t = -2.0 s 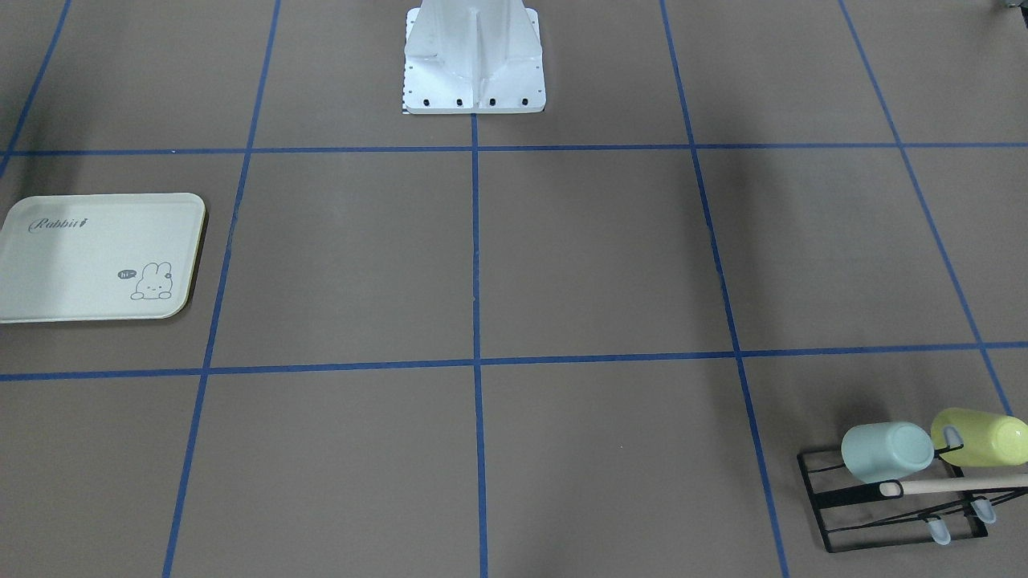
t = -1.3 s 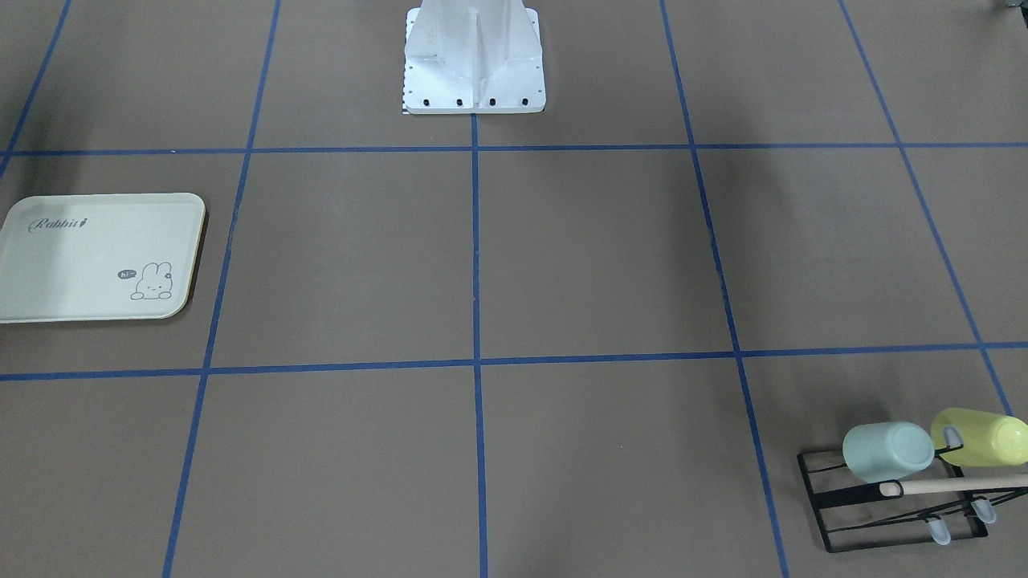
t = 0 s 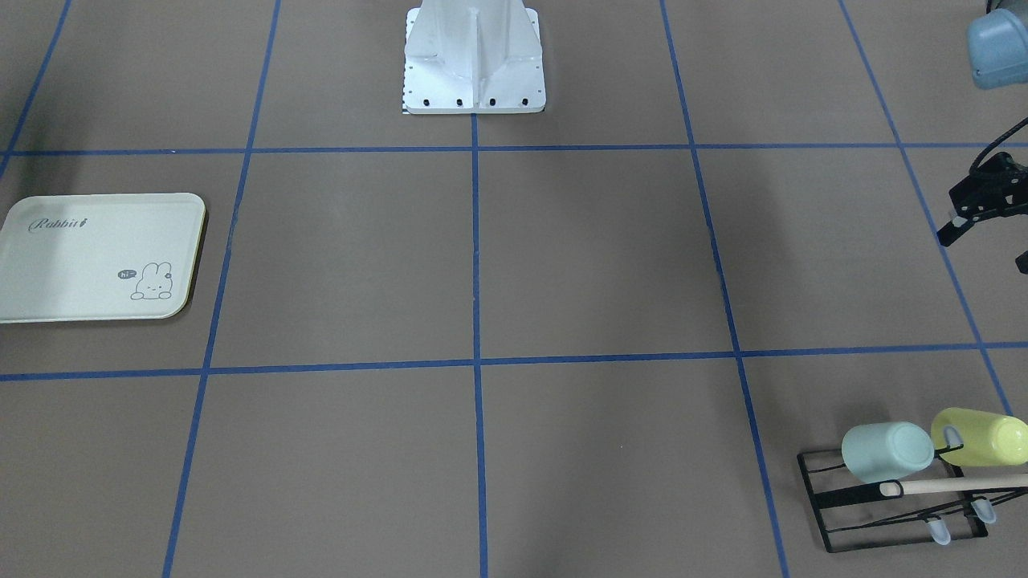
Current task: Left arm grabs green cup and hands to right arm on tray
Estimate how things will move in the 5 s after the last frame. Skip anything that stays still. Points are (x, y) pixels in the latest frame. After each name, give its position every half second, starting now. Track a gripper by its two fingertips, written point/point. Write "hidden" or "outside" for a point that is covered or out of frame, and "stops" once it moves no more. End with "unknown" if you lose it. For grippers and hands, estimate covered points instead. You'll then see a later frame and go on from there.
robot's left gripper: (1022, 267)/(947, 241) (990, 329)/(906, 300) (995, 417)/(909, 394) (996, 464)/(909, 444) (962, 467)/(878, 449) (956, 466)/(875, 448) (950, 466)/(871, 452) (941, 466)/(865, 455) (934, 464)/(859, 454) stops

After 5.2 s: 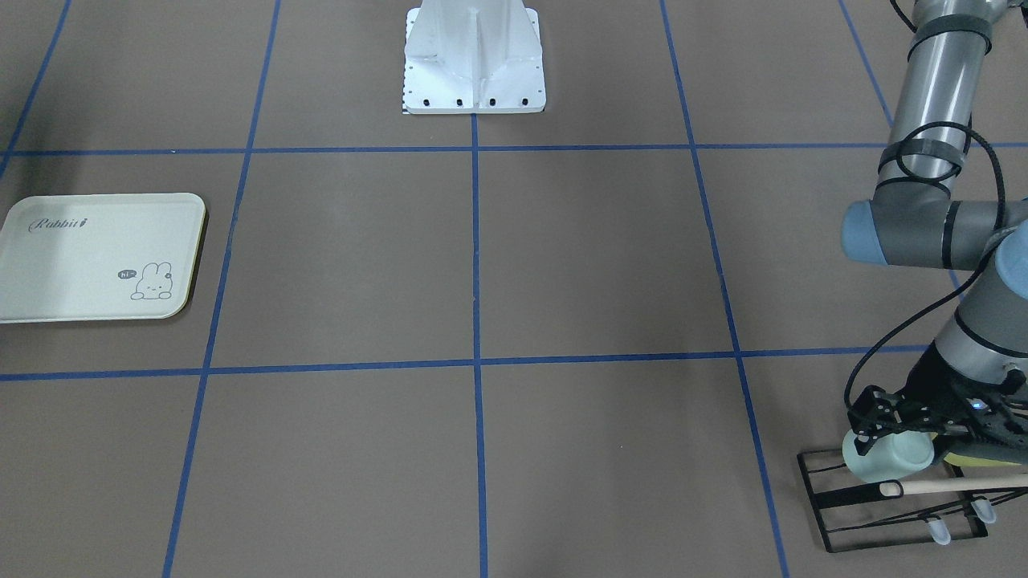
pale green cup: (887, 451) (884, 452) (882, 453) (884, 451) (889, 442) (911, 433) (935, 425) (863, 388) (753, 341) (649, 282) (551, 213)
robot's left gripper: (932, 462)/(859, 450) (927, 462)/(864, 453) (924, 463)/(867, 454) (924, 460)/(870, 452) (930, 450)/(875, 440) (981, 453)/(920, 444) (994, 435)/(932, 425) (927, 398)/(875, 388) (781, 348)/(742, 339) (679, 286)/(647, 273) (577, 224)/(550, 205)

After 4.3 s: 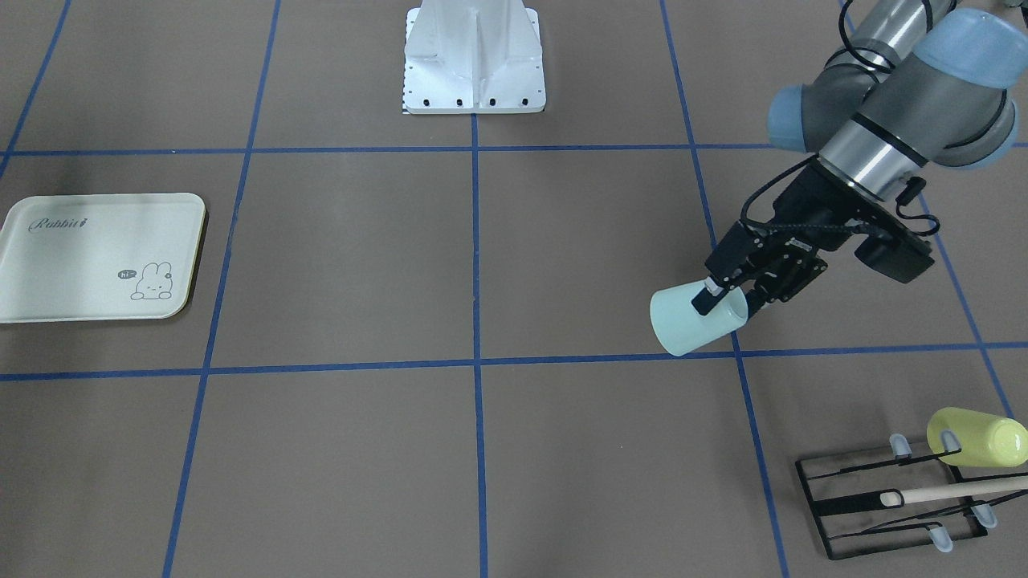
pale green cup: (697, 316) (599, 247) (502, 177) (435, 97) (429, 77) (447, 88) (460, 88) (464, 72) stops
robot's left gripper: (727, 318)/(693, 307) (627, 255)/(598, 239) (528, 192)/(503, 171) (449, 114)/(429, 88) (440, 91)/(430, 65) (450, 101)/(444, 79) (497, 123)/(491, 104) (492, 99)/(487, 77) (483, 90)/(478, 70) stops
robot's right gripper: outside outside (13, 224)/(3, 241) (107, 157)/(111, 185) (183, 86)/(195, 129) (272, 25)/(277, 76) outside/(346, 48) (388, 6)/(381, 58) (407, 6)/(398, 57) (439, 4)/(426, 55) (448, 10)/(435, 61)

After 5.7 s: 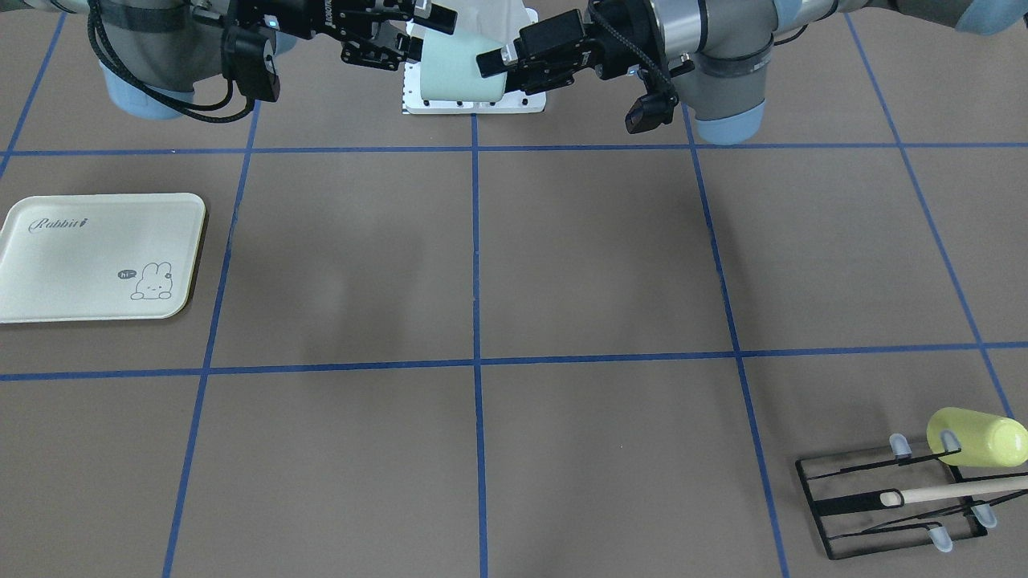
pale green cup: (461, 66) (461, 65) (459, 65) (453, 70) (416, 130) (370, 184) (287, 215) (203, 229) (126, 216) (89, 228) (87, 234)
robot's left gripper: (482, 89)/(476, 68) (481, 87)/(476, 66) (482, 86)/(476, 64) (490, 84)/(483, 51) (501, 105)/(491, 70) (522, 152)/(497, 119) (577, 173)/(532, 143) (676, 179)/(619, 157) (813, 204)/(752, 181) (932, 242)/(870, 211) (999, 252)/(936, 220)
robot's right gripper: (456, 27)/(448, 58) (461, 39)/(454, 58) (458, 41)/(456, 48) (452, 46)/(451, 48) (424, 80)/(423, 82) (378, 182)/(376, 183) (306, 232)/(305, 232) (224, 225)/(221, 225) (150, 208)/(147, 207) (110, 219)/(108, 219) (108, 232)/(106, 232)

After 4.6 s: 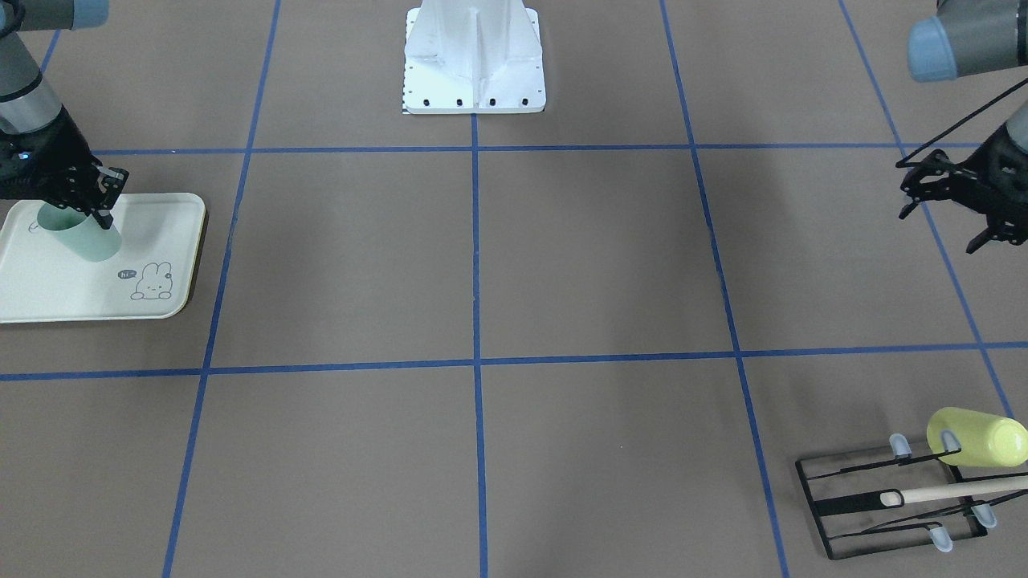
robot's left gripper: (962, 249)/(900, 217) (1001, 252)/(938, 220) (1003, 251)/(939, 220) (1006, 251)/(942, 220) outside/(1017, 227) outside outside outside outside stops
robot's right gripper: (106, 225)/(103, 225) (109, 232)/(106, 232) (125, 246)/(93, 243) (74, 238)/outside outside outside outside stops

